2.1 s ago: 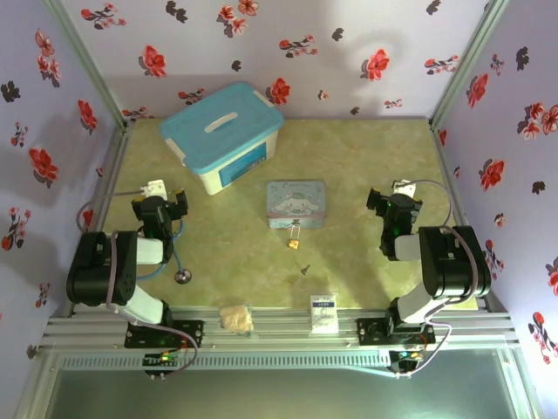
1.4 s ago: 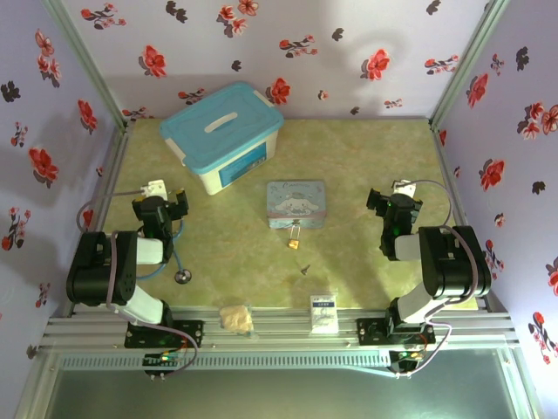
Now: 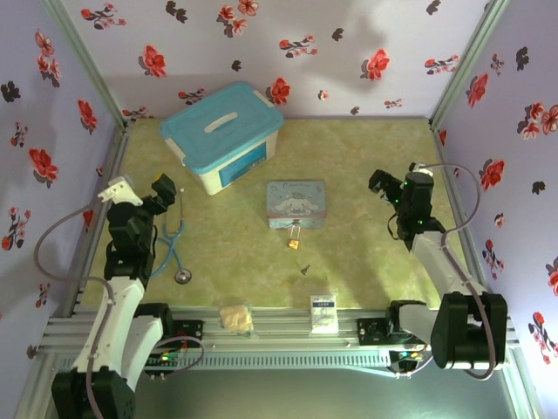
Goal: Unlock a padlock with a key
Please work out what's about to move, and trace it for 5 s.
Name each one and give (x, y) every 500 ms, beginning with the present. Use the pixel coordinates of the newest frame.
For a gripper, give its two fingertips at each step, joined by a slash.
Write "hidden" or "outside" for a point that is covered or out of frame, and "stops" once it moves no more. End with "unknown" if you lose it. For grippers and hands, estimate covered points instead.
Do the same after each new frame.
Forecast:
small metal key: (305, 270) (305, 270) hidden hidden hidden hidden hidden hidden hidden hidden (306, 258)
robot's left gripper: (129, 188)/(157, 173) (195, 222)/(221, 216) (216, 231)/(241, 225) (227, 233)/(251, 228) (228, 234)/(253, 228) (230, 233)/(255, 227) (233, 235)/(258, 229) (235, 235)/(260, 229) (238, 234)/(262, 228) (246, 230)/(269, 222) (271, 225)/(288, 216)
robot's right gripper: (389, 178)/(414, 196) (323, 228)/(348, 231) (304, 259)/(320, 258) (304, 264)/(316, 264) (307, 262)/(316, 262) (308, 263)/(317, 262) (309, 264)/(318, 263) (311, 264)/(318, 264) (315, 267)/(322, 267) (327, 267)/(327, 267) (321, 261)/(322, 261)

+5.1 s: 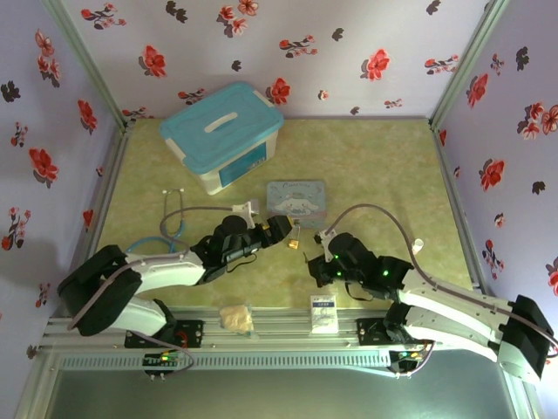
small metal key: (306, 258) (295, 247) (291, 242) (286, 234) (278, 218) (273, 207) (273, 206) (273, 207) (282, 212) (309, 230) (321, 238)
robot's left gripper: (277, 225)/(291, 217) (290, 225)/(297, 222) (285, 231)/(289, 230) (285, 228)/(285, 228) (272, 200)/(272, 200) (268, 190)/(268, 190) (268, 192)/(268, 192) (267, 193)/(267, 193) (252, 205)/(265, 198) (260, 227)/(281, 220) (285, 230)/(304, 228)
robot's right gripper: (317, 259)/(317, 259) (303, 244)/(303, 244) (299, 243)/(299, 243) (293, 238)/(309, 233) (285, 201)/(295, 204) (283, 201)/(286, 204) (279, 200)/(280, 202) (280, 202)/(280, 202) (290, 209)/(290, 209) (318, 229)/(318, 229) (333, 239)/(333, 239)

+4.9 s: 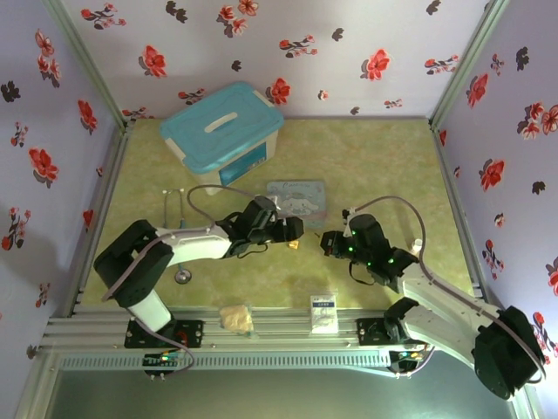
small metal key: (320, 237) (325, 244) (325, 246) (325, 248) (326, 250) (324, 252) (317, 245) (315, 246) (313, 245) stops
brass padlock: (294, 239) (294, 239) (294, 239) (295, 239) hidden hidden (302, 236) stops
robot's left gripper: (283, 226)/(302, 223) (292, 238)/(308, 237) (298, 238)/(305, 238) (298, 238)/(311, 237) (301, 235)/(312, 234) (307, 232)/(311, 232) (305, 232)/(307, 231) (303, 227)/(305, 226) stops
robot's right gripper: (330, 236)/(331, 236) (336, 244)/(336, 244) (337, 247)/(337, 247) (335, 247)/(335, 247) (337, 252)/(337, 252) (335, 252)/(335, 252) (327, 245)/(328, 245) (323, 247)/(323, 247) (320, 244)/(320, 245) stops

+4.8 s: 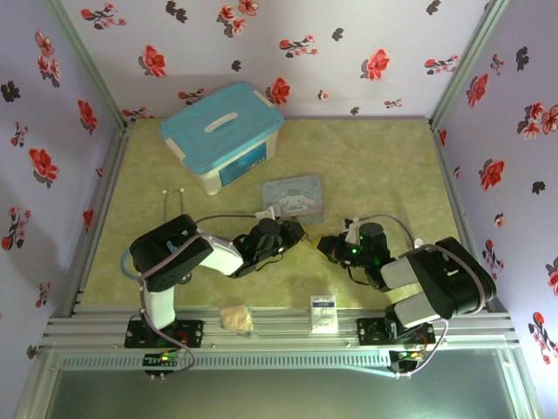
small metal key: (311, 242) (311, 241) (310, 240) (310, 237) (310, 233) (310, 228) (310, 228) (310, 228) (310, 235) (310, 245) (310, 247)
brass padlock: (303, 232) (302, 231) (302, 230) (301, 229) (302, 225) (303, 220) (303, 220) (303, 220) (303, 227) (304, 236) (304, 237)
robot's left gripper: (303, 226)/(304, 224) (302, 225)/(304, 224) (303, 224)/(304, 223) (302, 223)/(304, 221) (304, 219)/(306, 218) (305, 215)/(307, 214) (305, 215)/(306, 214) (305, 214)/(306, 213) (307, 223)/(308, 222) (305, 230)/(307, 229) (305, 231)/(307, 230)
robot's right gripper: (320, 242)/(320, 242) (319, 241)/(319, 241) (319, 240)/(319, 240) (318, 238)/(318, 238) (317, 232)/(317, 233) (316, 226)/(316, 227) (316, 226)/(316, 226) (317, 225)/(317, 225) (320, 226)/(325, 234) (324, 240)/(330, 240) (313, 250)/(321, 248)

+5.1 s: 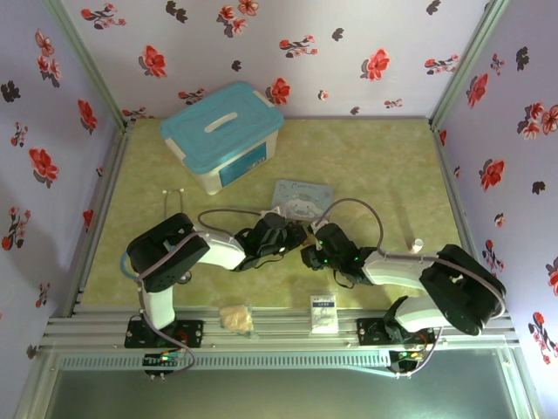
small metal key: (310, 247) hidden hidden hidden (297, 251) (294, 251) hidden hidden hidden hidden hidden
robot's left gripper: (305, 231)/(307, 230) (305, 231)/(307, 230) (303, 233)/(307, 230) (303, 232)/(305, 231) (298, 235)/(300, 234) (291, 235)/(296, 235) (288, 239)/(295, 241) (289, 241)/(296, 243) (291, 241)/(301, 245) (285, 235)/(303, 239) (255, 221)/(281, 216)
robot's right gripper: (312, 249)/(320, 247) (312, 245)/(313, 245) (305, 246)/(306, 246) (305, 246)/(314, 247) (320, 238)/(334, 241) (322, 232)/(337, 235) (323, 233)/(338, 236) (326, 237)/(341, 240) (329, 236)/(343, 240) (336, 236)/(352, 243) (313, 228)/(326, 232)

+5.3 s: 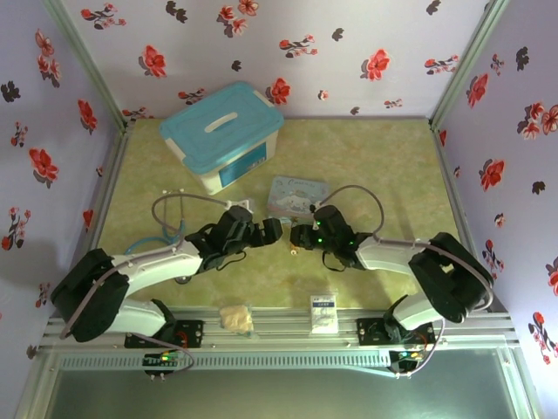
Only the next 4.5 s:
small metal key: (294, 251) (296, 252) (297, 253) (302, 255) (301, 253) (295, 245) (291, 239) (291, 237) (298, 232) (303, 229)
brass padlock: (295, 239) (296, 239) (297, 239) (305, 244) (306, 244) (301, 237) (298, 232) (297, 231) (303, 226) (308, 223)
robot's left gripper: (254, 227)/(278, 221) (252, 227)/(275, 221) (249, 225)/(273, 219) (257, 200)/(282, 196) (263, 195)/(284, 194) (268, 193)/(284, 192) (272, 197)/(290, 196) (273, 197)/(287, 195) stops
robot's right gripper: (301, 230)/(313, 233) (300, 237)/(309, 238) (304, 238)/(307, 239) (309, 239)/(312, 240) (309, 238)/(311, 239) (303, 229)/(305, 232) (300, 226)/(302, 229) (302, 225)/(303, 227) (311, 220)/(312, 222) (318, 216)/(319, 218)

